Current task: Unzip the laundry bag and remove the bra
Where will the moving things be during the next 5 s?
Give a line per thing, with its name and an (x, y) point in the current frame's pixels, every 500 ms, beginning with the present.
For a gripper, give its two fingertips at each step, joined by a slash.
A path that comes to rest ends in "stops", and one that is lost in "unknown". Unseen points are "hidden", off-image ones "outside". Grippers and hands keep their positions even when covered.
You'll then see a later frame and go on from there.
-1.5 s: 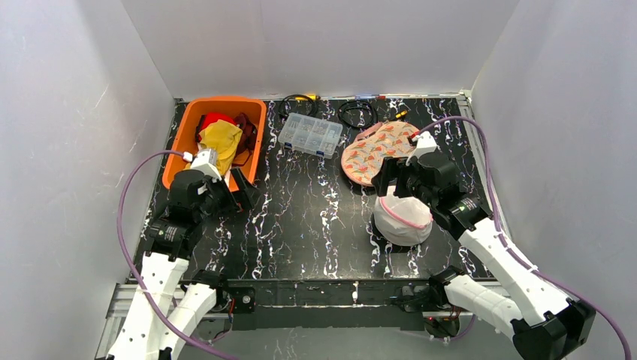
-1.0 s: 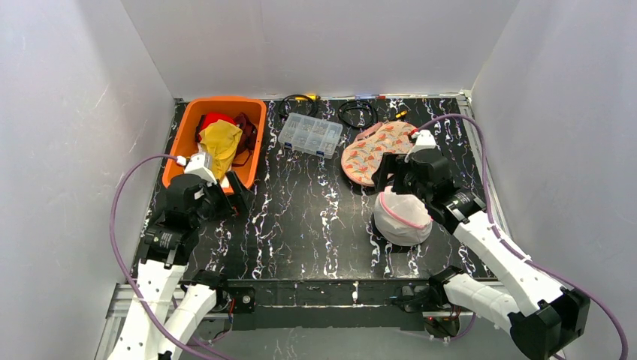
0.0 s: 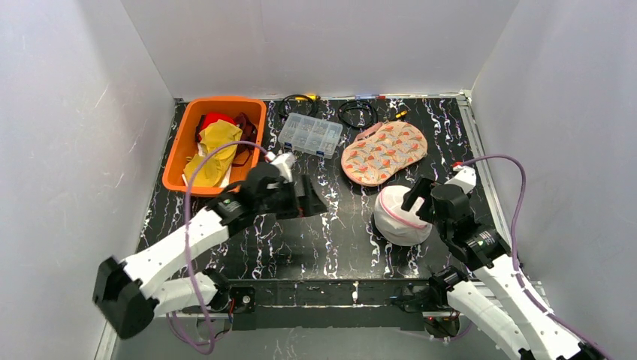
white mesh laundry bag with pink zipper: (403, 216) (403, 216) (403, 216) (381, 217) (342, 218) (305, 222) (301, 223) (300, 224) (297, 223) (289, 222) (315, 217)
robot's left gripper: (303, 212)/(327, 208) (360, 206)/(382, 193) (376, 207)/(391, 198) (373, 208)/(375, 207) (305, 215)/(307, 215) (281, 222)/(288, 217) (266, 228)/(284, 221) (268, 239)/(285, 229) (286, 241)/(297, 232) (290, 226)/(291, 226) (312, 221)/(313, 222)
robot's right gripper: (406, 195)/(433, 205) (406, 192)/(433, 203) (404, 197)/(432, 206) (402, 198)/(429, 205) (378, 192)/(400, 196) (353, 204)/(371, 208) (335, 221)/(351, 225) (327, 217)/(344, 221) (325, 214)/(342, 216) (346, 198)/(365, 200) (353, 210)/(366, 201)

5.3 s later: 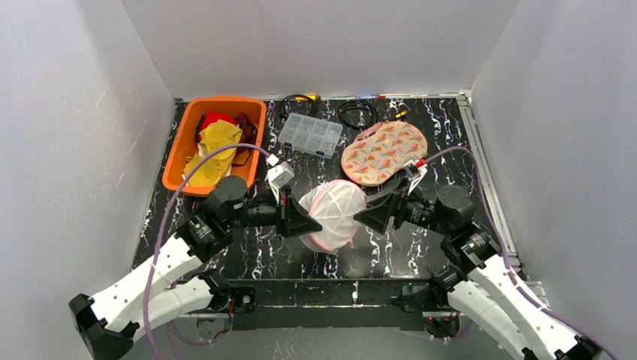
white mesh laundry bag with pink zipper: (331, 215) (333, 221) (335, 225) (341, 223) (346, 222) (347, 221) (347, 222) (347, 222) (346, 224) (323, 221) (298, 216)
robot's left gripper: (322, 225)/(322, 227) (328, 232)/(328, 233) (327, 232)/(327, 233) (326, 233)/(326, 234) (317, 221)/(323, 230) (310, 229)/(319, 224) (317, 227)/(325, 218) (321, 228)/(328, 220) (328, 221)/(329, 220) (310, 217)/(311, 216) (296, 207)/(297, 205)
robot's right gripper: (354, 214)/(366, 204) (352, 221)/(363, 215) (352, 226)/(358, 218) (355, 224)/(354, 219) (354, 213)/(354, 213) (351, 209)/(351, 209) (350, 211)/(350, 211) (350, 212)/(350, 212) (349, 214)/(349, 214) (353, 213)/(373, 215) (333, 226)/(348, 219)

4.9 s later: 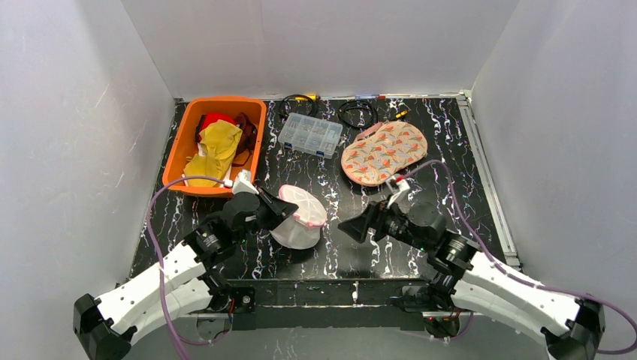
white mesh laundry bag with pink zipper: (298, 217) (304, 213) (298, 213) (298, 213) (298, 214) (300, 213) (302, 210) stops
robot's left gripper: (296, 206)/(297, 205) (299, 203)/(300, 202) (294, 205)/(295, 204) (293, 206)/(294, 205) (292, 207)/(293, 206) (293, 206)/(294, 205) (295, 199)/(295, 198) (296, 191)/(297, 190) stops
robot's right gripper: (338, 224)/(355, 218) (319, 225)/(332, 220) (305, 227)/(320, 222) (304, 226)/(320, 222) (315, 224)/(325, 222) (306, 228)/(318, 223) (320, 231)/(330, 220) (312, 229)/(322, 219) (310, 223)/(319, 215) (310, 219)/(317, 213) (311, 216)/(316, 212)

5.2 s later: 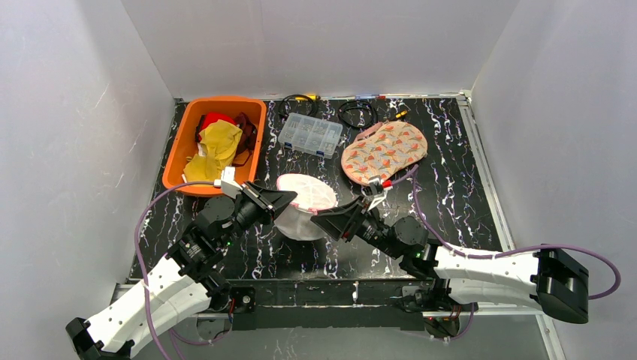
white mesh laundry bag with pink zipper: (306, 207) (306, 207) (306, 207) (306, 207) (307, 209) (307, 211) (334, 214) stops
robot's left gripper: (295, 193)/(296, 192) (296, 194)/(296, 192) (296, 194)/(297, 193) (297, 193)/(297, 192) (297, 194)/(297, 193) (300, 198)/(300, 197) (325, 206)/(326, 206) (308, 220)/(323, 211) (313, 231)/(325, 224) (315, 225)/(320, 222) (314, 221)/(315, 220)
robot's right gripper: (312, 215)/(316, 211) (312, 214)/(315, 211) (311, 216)/(314, 214) (312, 214)/(313, 214) (317, 215)/(317, 215) (330, 219)/(330, 219) (347, 231)/(347, 231) (342, 239)/(342, 239) (330, 239)/(330, 239) (325, 239)/(325, 239) (334, 239)/(334, 239)

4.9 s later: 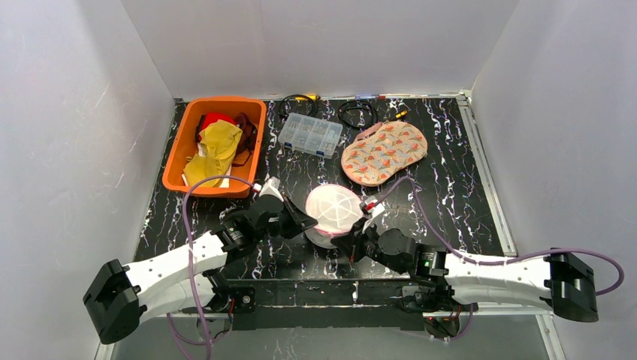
white mesh laundry bag with pink zipper: (332, 216) (331, 216) (313, 219) (304, 201) (298, 192) (297, 191) (294, 190) stops
robot's left gripper: (314, 221)/(316, 220) (312, 219)/(313, 218) (309, 206)/(311, 205) (296, 180)/(298, 179) (289, 180)/(290, 180) (285, 179)/(286, 178) stops
robot's right gripper: (332, 239)/(332, 239) (343, 239)/(343, 239) (335, 242)/(349, 231) (318, 231)/(326, 215) (311, 225)/(315, 210) (310, 223)/(312, 210) (306, 220)/(309, 208) (306, 218)/(308, 207) stops

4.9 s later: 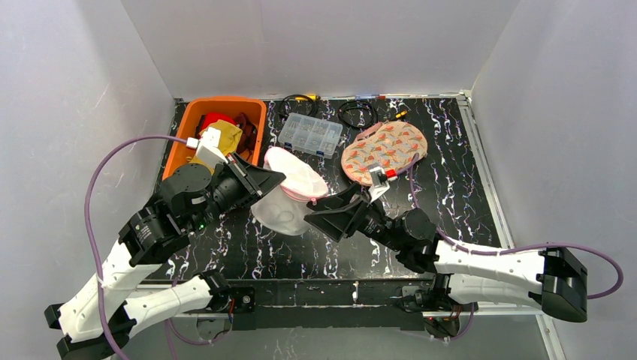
white mesh laundry bag with pink zipper: (289, 191) (290, 191) (291, 191) (290, 191) (290, 192) (290, 192) (295, 195) (307, 205) (332, 205) stops
robot's left gripper: (283, 175)/(285, 174) (283, 175)/(284, 174) (283, 175)/(284, 174) (283, 175)/(284, 174) (283, 175)/(284, 174) (283, 175)/(284, 174) (283, 175)/(284, 174) (297, 190)/(298, 190) (329, 191)/(330, 191) (301, 217)/(318, 210) (309, 238)/(325, 229)
robot's right gripper: (305, 214)/(307, 202) (304, 212)/(307, 201) (305, 211)/(308, 200) (306, 209)/(308, 203) (307, 207)/(308, 202) (307, 205)/(309, 201) (309, 203)/(309, 203) (330, 211)/(330, 211) (350, 228)/(350, 228) (343, 237)/(343, 237) (330, 240)/(330, 240)

